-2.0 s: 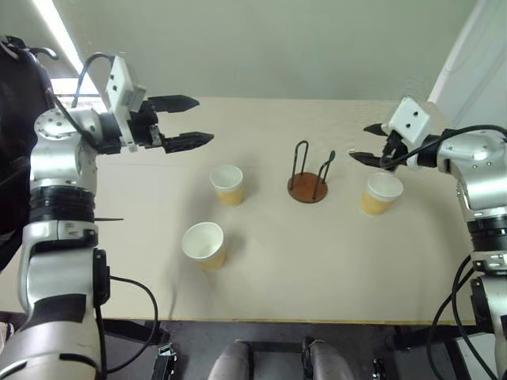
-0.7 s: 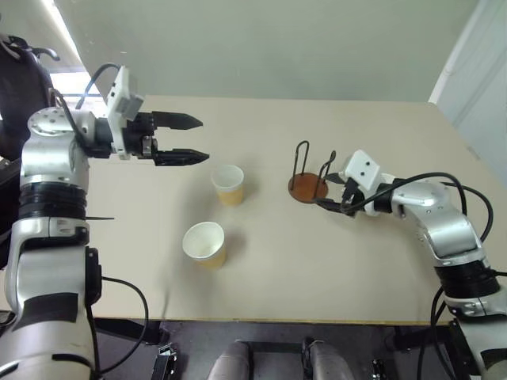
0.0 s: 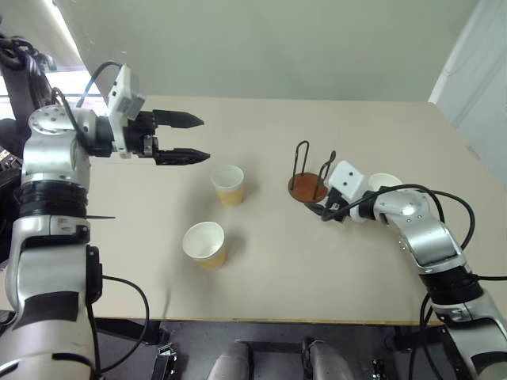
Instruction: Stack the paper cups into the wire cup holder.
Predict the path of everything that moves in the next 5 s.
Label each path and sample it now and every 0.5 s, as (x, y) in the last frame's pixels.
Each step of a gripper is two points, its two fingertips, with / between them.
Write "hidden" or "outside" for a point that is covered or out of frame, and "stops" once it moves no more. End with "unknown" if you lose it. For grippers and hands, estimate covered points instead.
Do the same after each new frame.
wire cup holder with wooden base: (310, 177) (310, 177) (310, 177) (310, 177) (310, 177) (308, 177) (303, 188) (305, 189) stops
right gripper: (322, 183)/(304, 203) (331, 187)/(320, 200) (329, 173)/(317, 188) (324, 177)/(308, 192) (318, 173)/(308, 180) (315, 175)/(311, 178) (311, 184)/(308, 188) (313, 185)/(310, 189) (316, 186)/(310, 196) (324, 183)/(315, 203) (338, 177)/(329, 196)

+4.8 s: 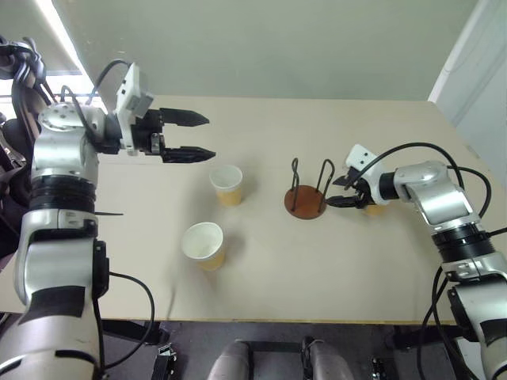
yellow and white paper cup: (228, 185) (228, 185) (228, 185) (228, 185) (228, 185) (228, 185) (227, 182) (226, 179) (222, 172) (246, 137) (287, 136)
left gripper: (210, 121)/(216, 154) (206, 131)/(212, 164) (208, 143)/(210, 175) (212, 154)/(209, 187) (212, 163)/(206, 195) (215, 169)/(208, 198) (218, 172)/(212, 193) (222, 175)/(217, 188) (220, 172)/(216, 179) (243, 140)/(239, 148) (283, 140)/(278, 148)
right gripper: (332, 183)/(324, 201) (347, 168)/(337, 188) (346, 152)/(339, 176) (345, 136)/(341, 165) (349, 137)/(345, 166) (351, 138)/(347, 166) (351, 138)/(347, 166) (351, 138)/(347, 166) (354, 140)/(351, 169) (367, 149)/(366, 176) (376, 147)/(374, 174)

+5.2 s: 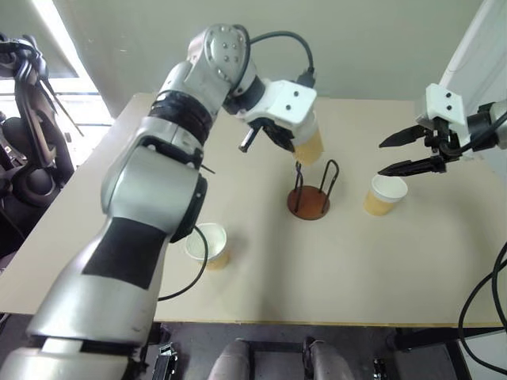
yellow and white paper cup: (304, 140) (317, 137) (321, 146) (317, 149) (316, 155) (317, 175) (310, 188) (309, 188) (303, 187) stops
left gripper: (299, 144)/(295, 152) (312, 142)/(307, 150) (315, 150)/(310, 158) (312, 154)/(306, 162) (311, 155)/(304, 165) (317, 152)/(301, 169) (318, 131)/(291, 168) (285, 59)/(288, 104) (246, 82)/(258, 112) (233, 114)/(238, 146) (237, 112)/(241, 143)
right gripper: (379, 146)/(377, 173) (379, 150)/(377, 177) (380, 150)/(379, 177) (380, 151)/(379, 178) (379, 151)/(379, 178) (379, 152)/(378, 179) (384, 154)/(382, 180) (406, 160)/(402, 186) (392, 166)/(390, 192) (380, 173)/(381, 199) (377, 188)/(380, 209)

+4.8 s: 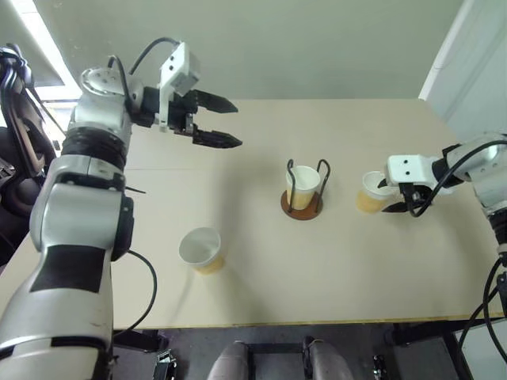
yellow and white paper cup: (376, 192) (375, 191) (379, 177) (354, 129) (323, 142) (310, 156) (308, 165) (303, 181) (308, 181) (299, 181) (299, 182)
left gripper: (238, 111)/(243, 142) (234, 113)/(238, 145) (219, 150)/(221, 178) (234, 165)/(232, 194) (232, 164)/(230, 193) (230, 162)/(228, 193) (228, 160)/(227, 191) (224, 161)/(223, 192) (209, 158)/(205, 191) (192, 181)/(168, 218) (185, 213)/(152, 251)
right gripper: (378, 187)/(381, 211) (375, 191)/(379, 207) (382, 181)/(379, 189) (361, 137)/(358, 147) (330, 149)/(328, 160) (317, 163)/(315, 172) (315, 173)/(314, 182) (308, 176)/(313, 184) (334, 120)/(334, 134) (352, 134)/(353, 146) (356, 132)/(357, 144)

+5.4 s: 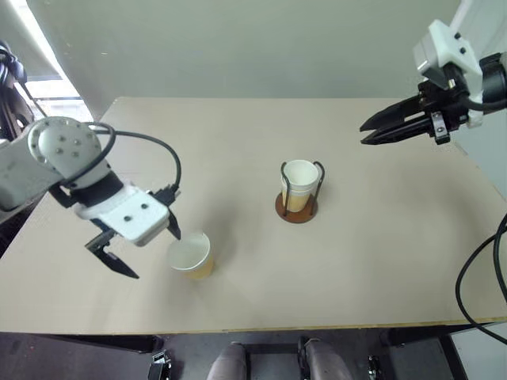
wire cup holder with wooden base: (299, 195) (298, 195) (298, 195) (298, 195) (298, 195) (299, 195) (305, 197) (309, 198) stops
yellow and white paper cup: (298, 190) (297, 190) (297, 190) (297, 190) (297, 190) (299, 190) (306, 192) (310, 193) stops
yellow and white paper cup: (299, 183) (299, 183) (299, 183) (299, 183) (299, 183) (300, 183) (307, 185) (312, 186) stops
yellow and white paper cup: (192, 255) (191, 255) (190, 254) (191, 253) (195, 250) (205, 237) (244, 174) (268, 152) (294, 146) (311, 145) (315, 152)
left gripper: (180, 239)/(139, 278) (179, 250)/(137, 285) (182, 253)/(141, 284) (188, 257)/(154, 280) (184, 257)/(180, 265) (195, 243)/(192, 251) (235, 181)/(231, 188) (259, 158)/(255, 165) (285, 152)/(281, 159) (302, 150)/(298, 157) (307, 156)/(303, 163)
right gripper: (360, 130)/(360, 142) (358, 132)/(359, 144) (357, 133)/(358, 145) (353, 143)/(355, 156) (342, 181)/(348, 194) (337, 193)/(345, 207) (346, 180)/(352, 193) (371, 163)/(374, 174) (383, 161)/(385, 173) (389, 160)/(392, 172) (389, 159)/(391, 171)

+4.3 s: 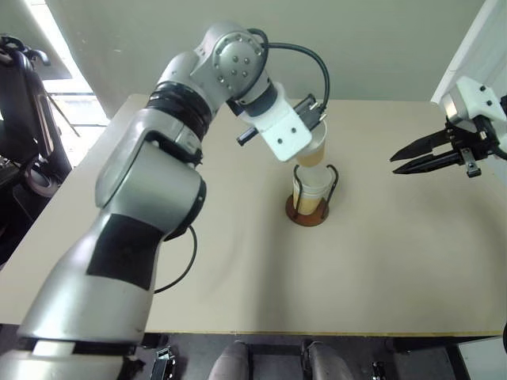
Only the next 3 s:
yellow and white paper cup: (310, 142) (313, 149) (317, 156) (317, 160) (316, 164) (314, 179) (311, 179)
left gripper: (300, 148)/(296, 155) (305, 154)/(301, 161) (310, 160)/(306, 167) (313, 161)/(304, 171) (316, 159)/(300, 173) (334, 141)/(303, 176) (260, 93)/(277, 115)
right gripper: (390, 160)/(392, 172) (389, 160)/(391, 171) (388, 159)/(391, 171) (389, 159)/(391, 171) (390, 159)/(392, 171) (391, 158)/(393, 169) (391, 135)/(386, 143)

